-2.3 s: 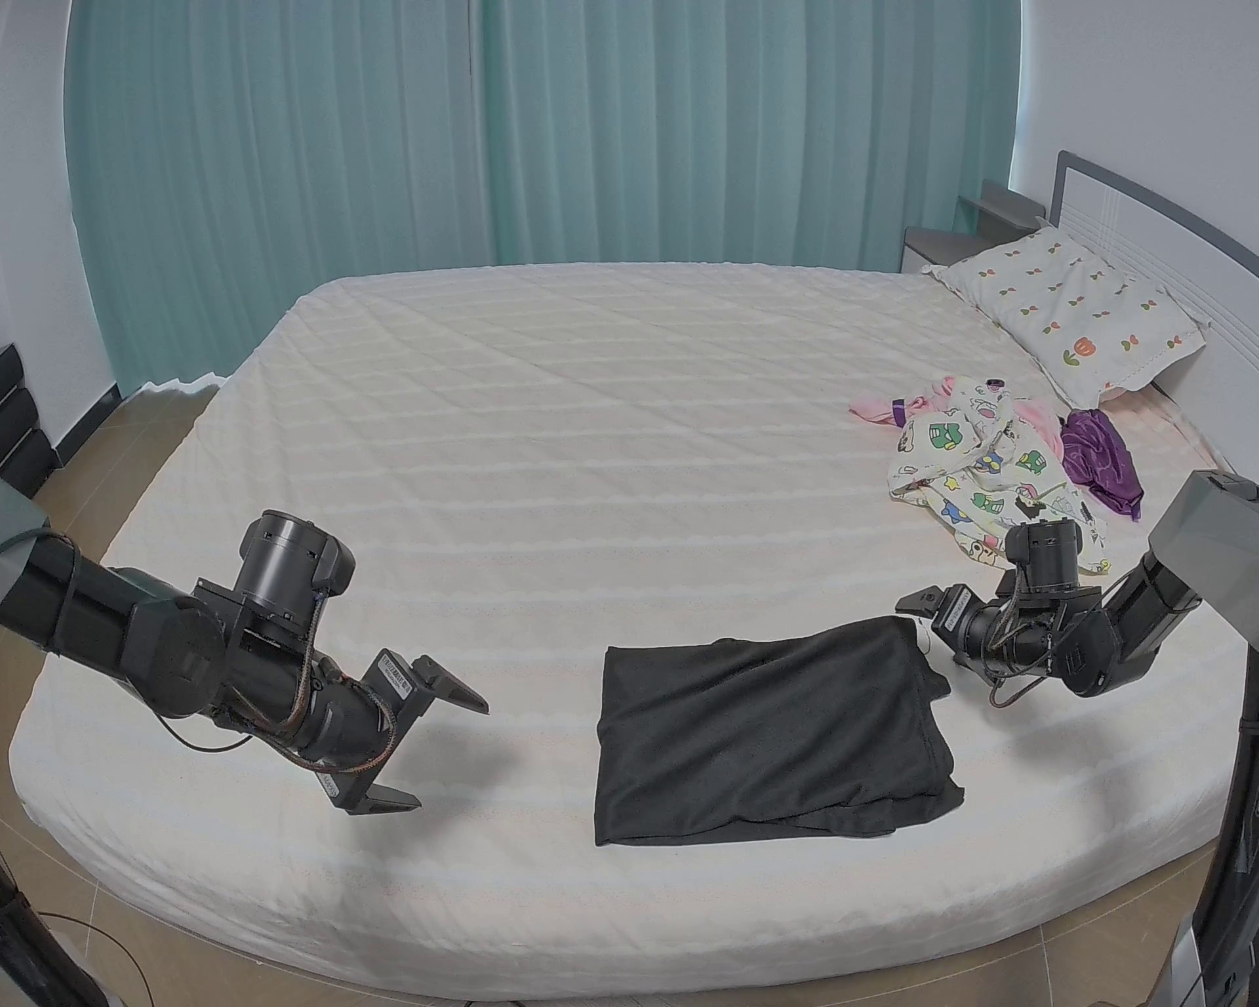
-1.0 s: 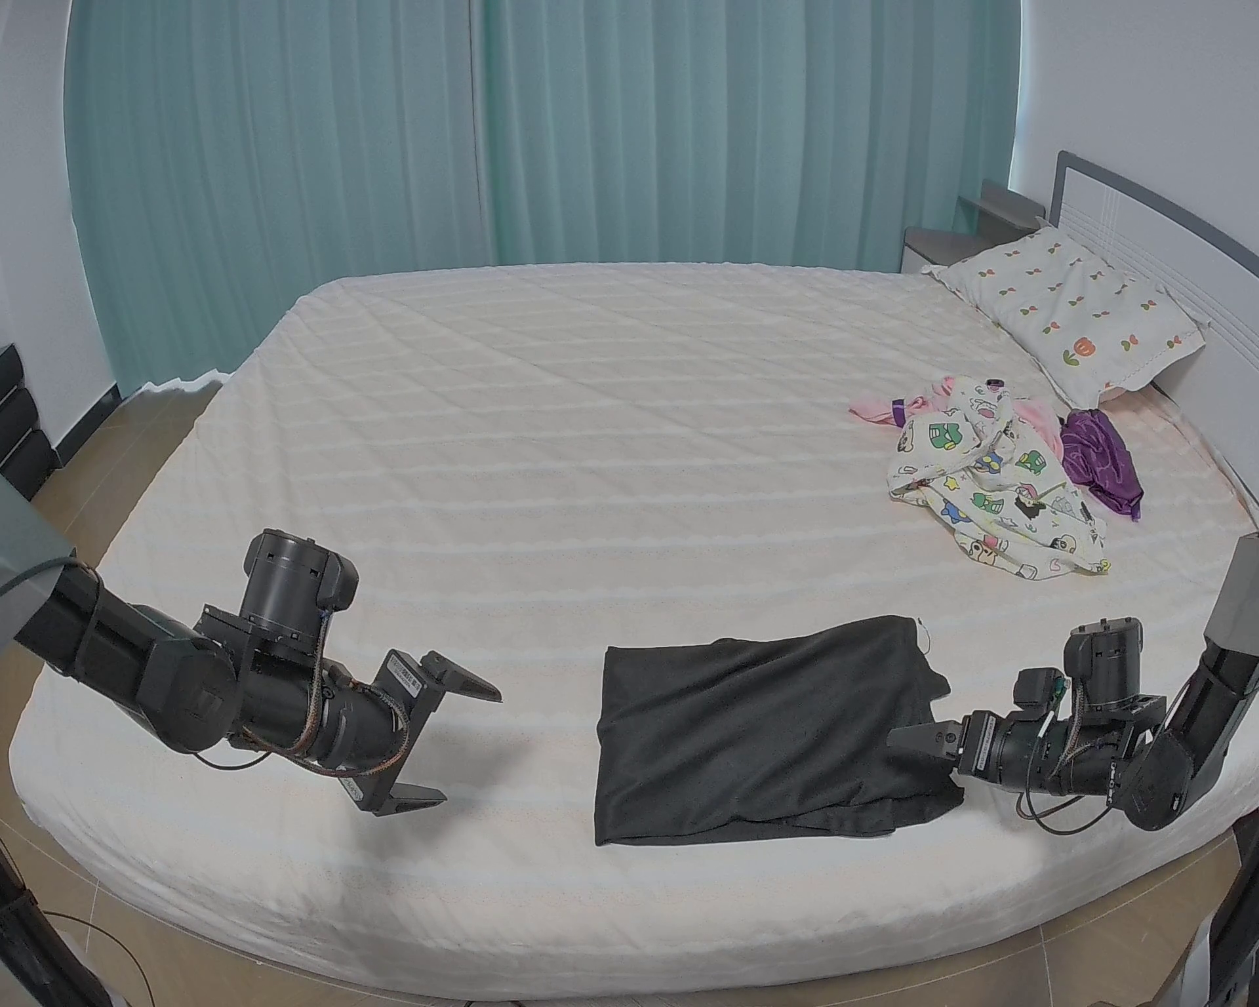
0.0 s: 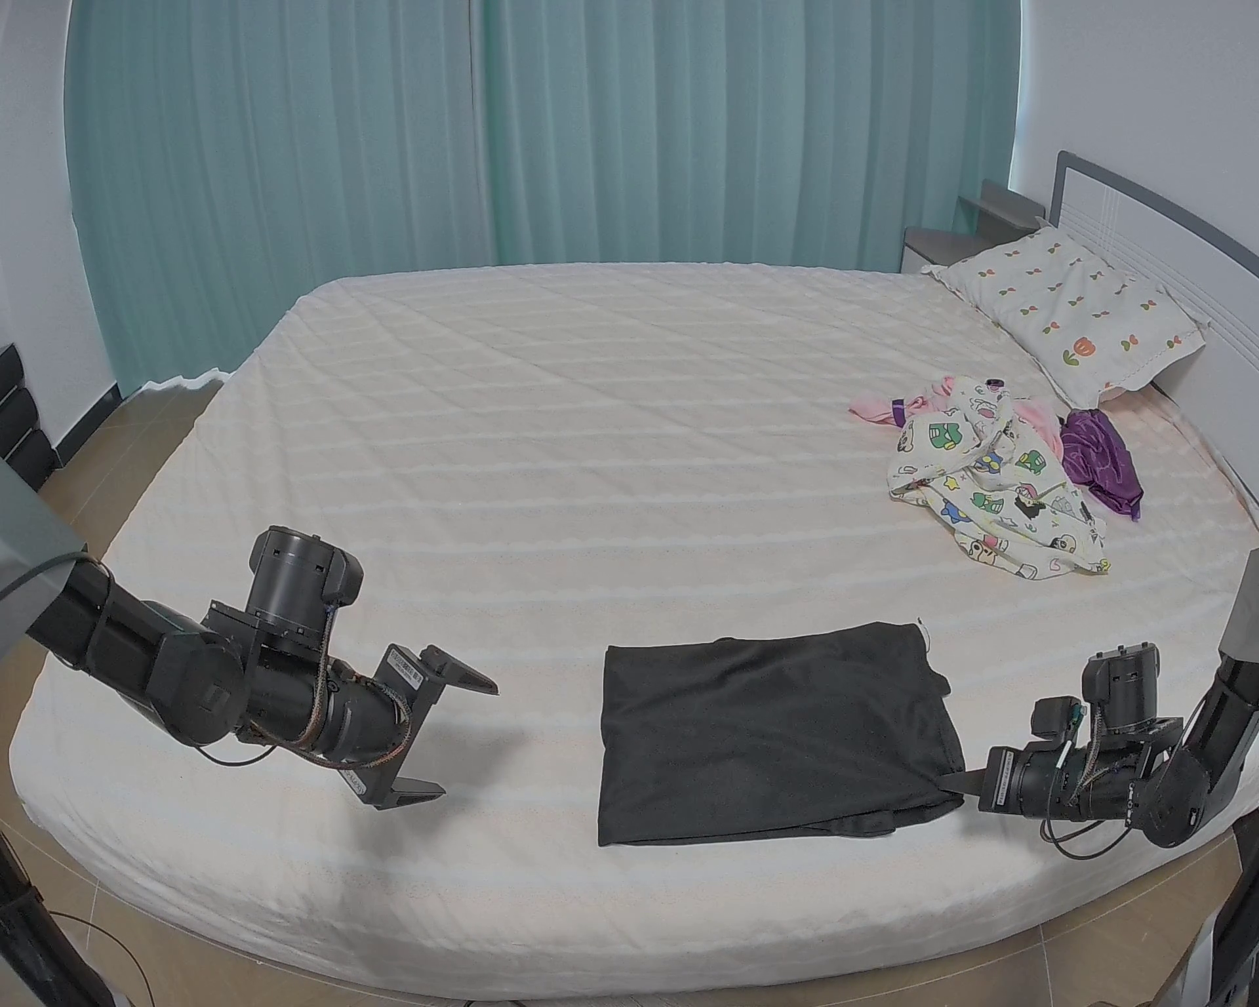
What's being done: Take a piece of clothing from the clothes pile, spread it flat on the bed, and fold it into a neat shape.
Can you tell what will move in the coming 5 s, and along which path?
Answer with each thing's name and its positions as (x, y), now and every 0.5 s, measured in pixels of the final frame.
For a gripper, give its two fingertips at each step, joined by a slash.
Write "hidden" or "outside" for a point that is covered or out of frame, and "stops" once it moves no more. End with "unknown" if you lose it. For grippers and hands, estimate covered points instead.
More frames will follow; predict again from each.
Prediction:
robot's right gripper: (945, 776)/(948, 776) (954, 792)/(958, 792) (937, 766)/(993, 772) (927, 632)/(967, 679) (897, 590)/(932, 638) (915, 622)/(917, 624) (929, 618)/(930, 621) (938, 614)/(940, 617) (929, 597)/(958, 648) (929, 693)/(969, 737) (929, 756)/(973, 786)

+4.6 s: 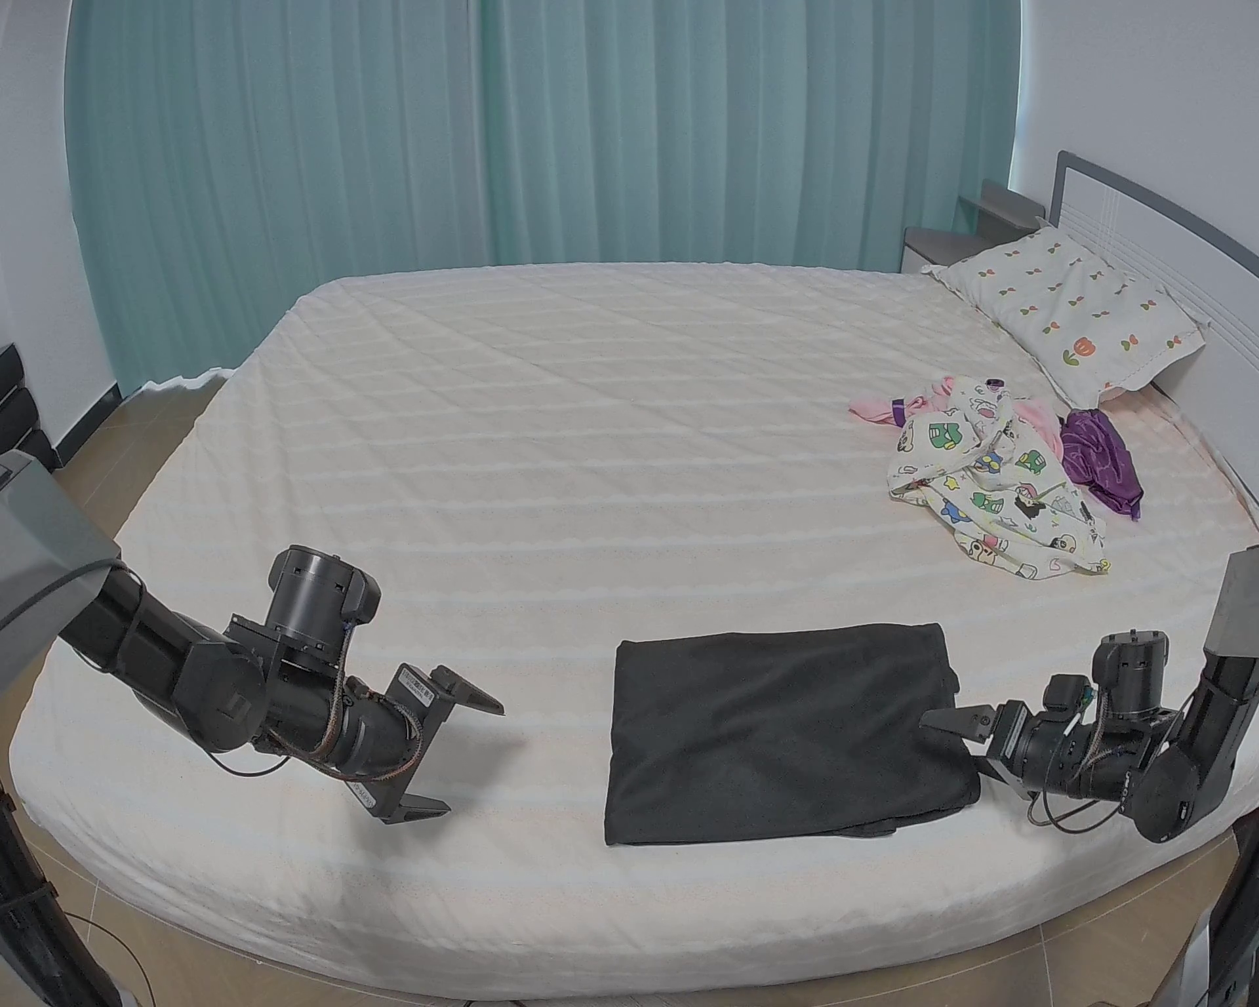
black folded garment: (791, 734) (791, 734) (793, 736) (793, 736) (797, 734) (722, 740) (706, 751) stops
robot's left gripper: (449, 805)/(502, 712) (451, 805)/(504, 712) (451, 807)/(504, 714) (452, 809)/(506, 717) (470, 811)/(527, 719) (480, 794)/(541, 703) (459, 745)/(544, 693) (509, 741)/(596, 702) (534, 743)/(617, 712) (549, 750)/(631, 723) (575, 747)/(582, 745)
robot's right gripper: (928, 712)/(968, 754) (937, 765)/(971, 787) (965, 794)/(968, 796) (951, 769)/(996, 796) (970, 715)/(1011, 756) (973, 713)/(1013, 754) (969, 718)/(1010, 758) (967, 723)/(1009, 762) (958, 734)/(1002, 771) stops

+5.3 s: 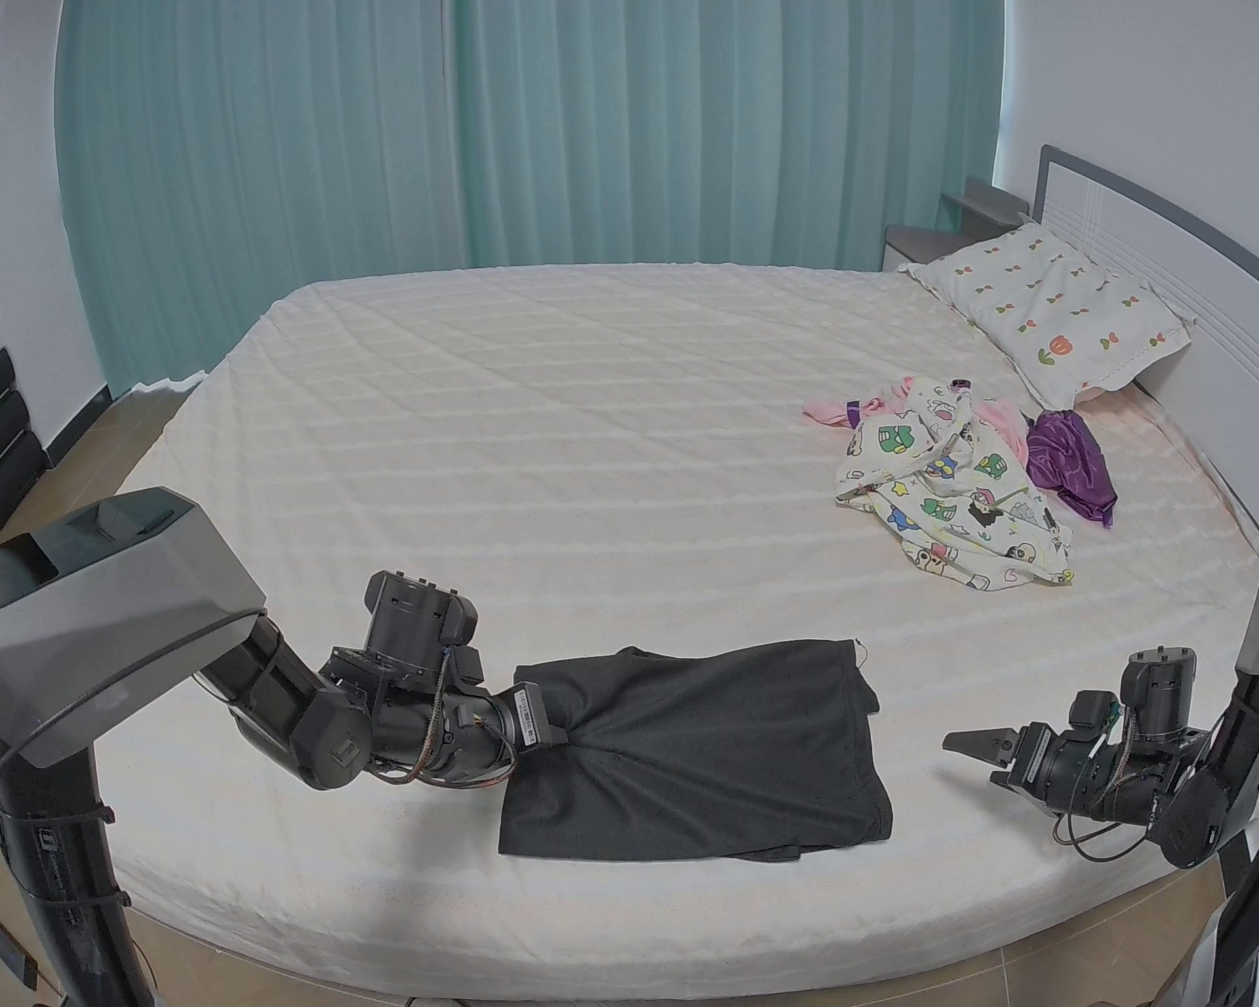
black folded garment: (694, 753) (680, 756) (664, 761) (648, 770) (636, 783) (637, 797) stops
robot's left gripper: (558, 741)/(565, 738) (538, 740)/(545, 736) (516, 745)/(523, 742) (502, 755)/(509, 752) (484, 768)/(490, 764) (445, 790)/(518, 735) (448, 731)/(513, 674) (482, 724)/(517, 688) (472, 694)/(476, 689) stops
robot's right gripper: (950, 735)/(995, 770) (947, 739)/(992, 775) (943, 745)/(989, 780) (942, 746)/(988, 780) (935, 749)/(982, 783) (927, 760)/(975, 791) (920, 767)/(969, 797) (915, 770)/(964, 799) (893, 780)/(944, 809) (808, 791)/(863, 819) (825, 857)/(829, 858)

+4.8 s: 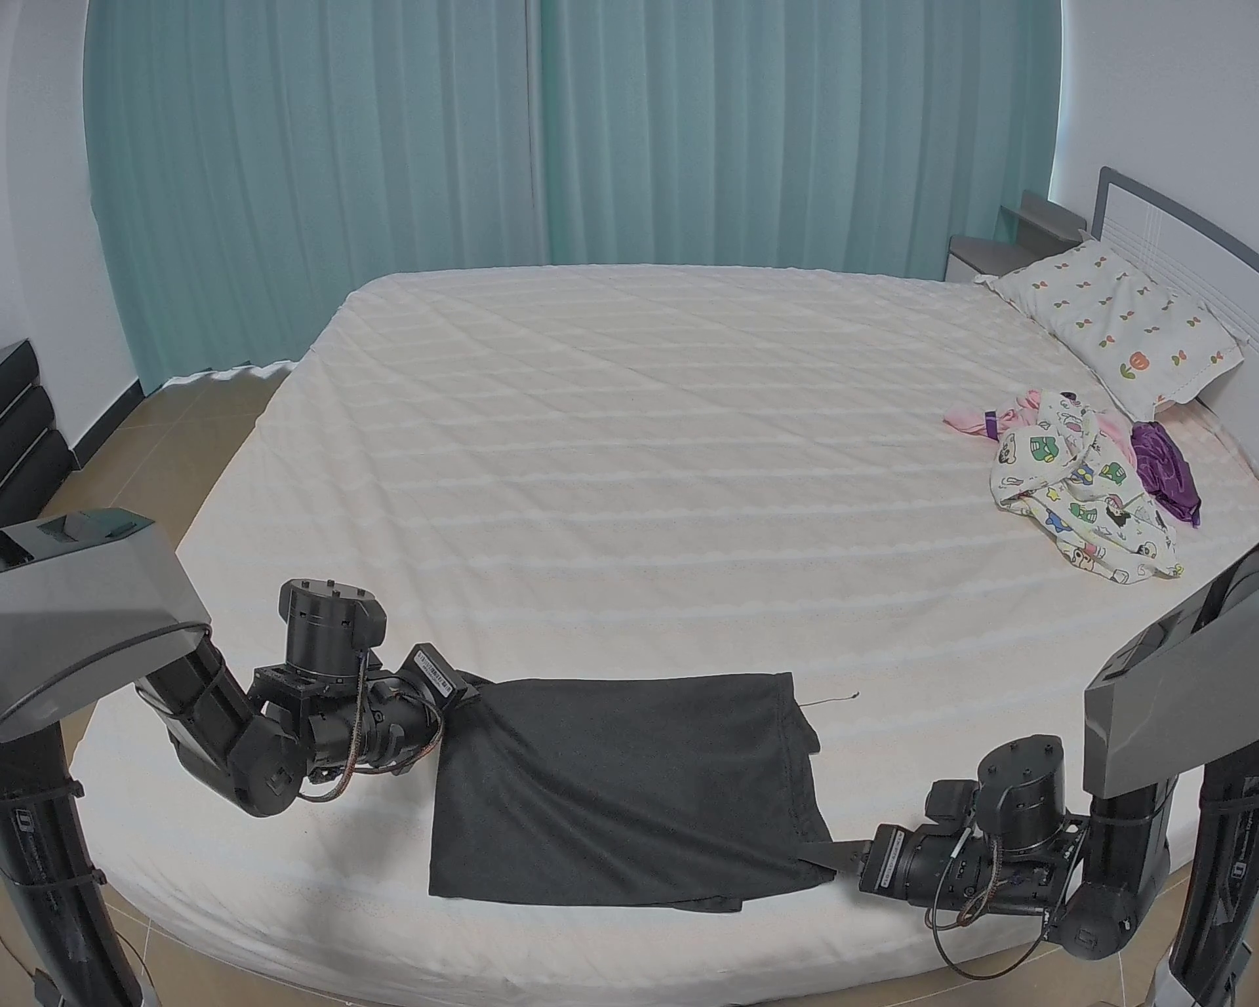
robot's left gripper: (472, 698)/(476, 693) (470, 701)/(474, 696) (445, 738)/(496, 668) (425, 732)/(464, 652) (424, 733)/(462, 652) (424, 732)/(462, 652) (425, 733)/(463, 653) (425, 733)/(462, 652) (410, 703)/(449, 621) (313, 636)/(356, 555) (173, 691)/(198, 648)
robot's right gripper: (802, 842)/(839, 855) (833, 865)/(838, 866) (813, 771)/(866, 804) (778, 658)/(829, 700) (781, 659)/(792, 668) (800, 645)/(802, 647) (807, 627)/(810, 630) (801, 621)/(820, 639) (846, 576)/(889, 623) (957, 553)/(1007, 577) (1114, 634)/(1167, 624)

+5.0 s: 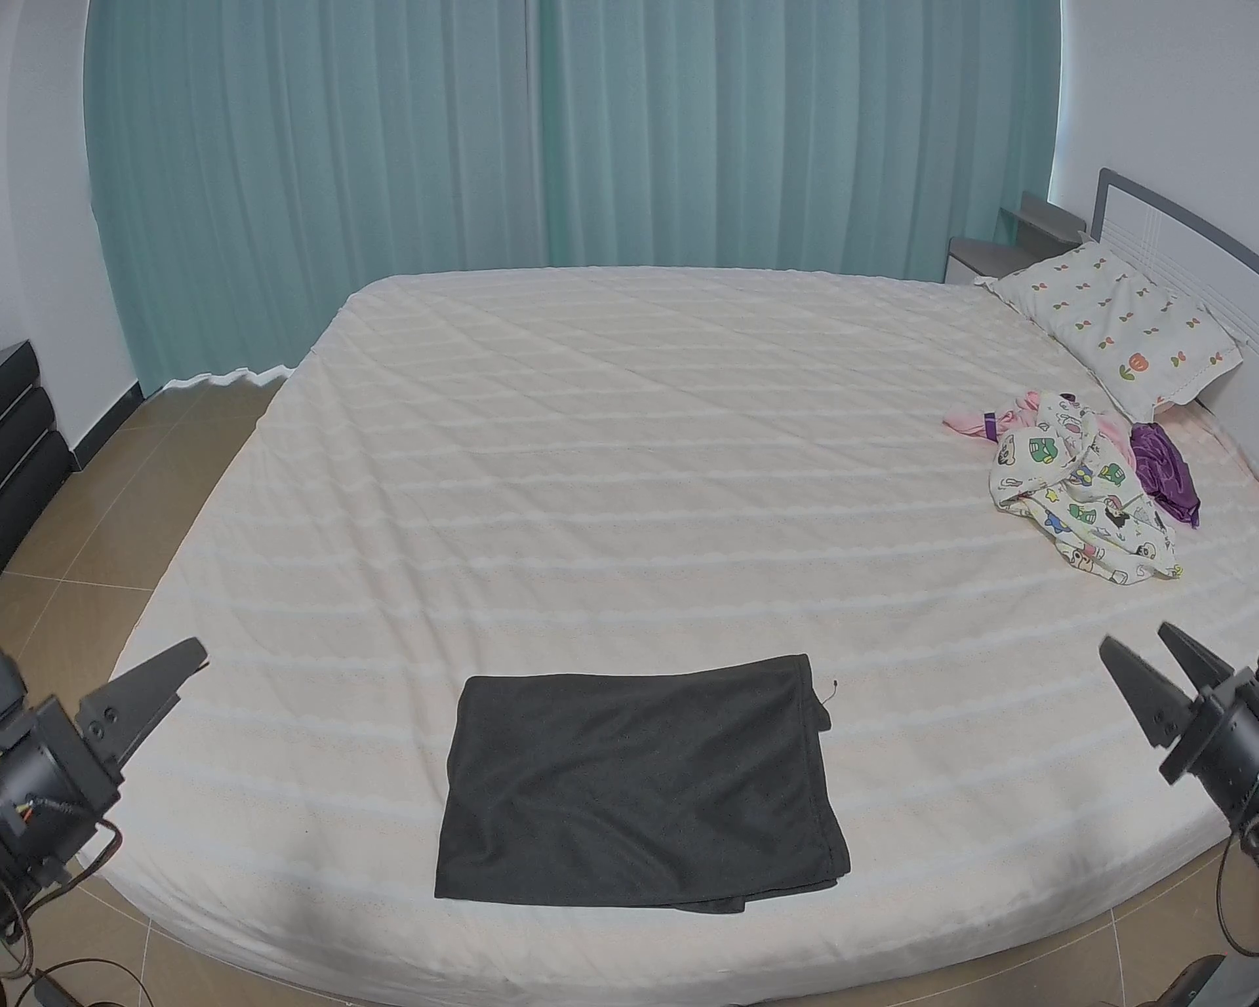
robot's left gripper: (173, 691)/(198, 648) (35, 749)/(79, 775) (22, 801)/(106, 847) (57, 827)/(146, 885) (63, 840)/(154, 891) stops
robot's right gripper: (1114, 634)/(1167, 624) (1185, 790)/(1239, 753) (1177, 851)/(1243, 804) (1167, 870)/(1234, 805) (1173, 859)/(1242, 804) (1195, 838)/outside (1192, 839)/outside (1183, 850)/(1249, 794) stops

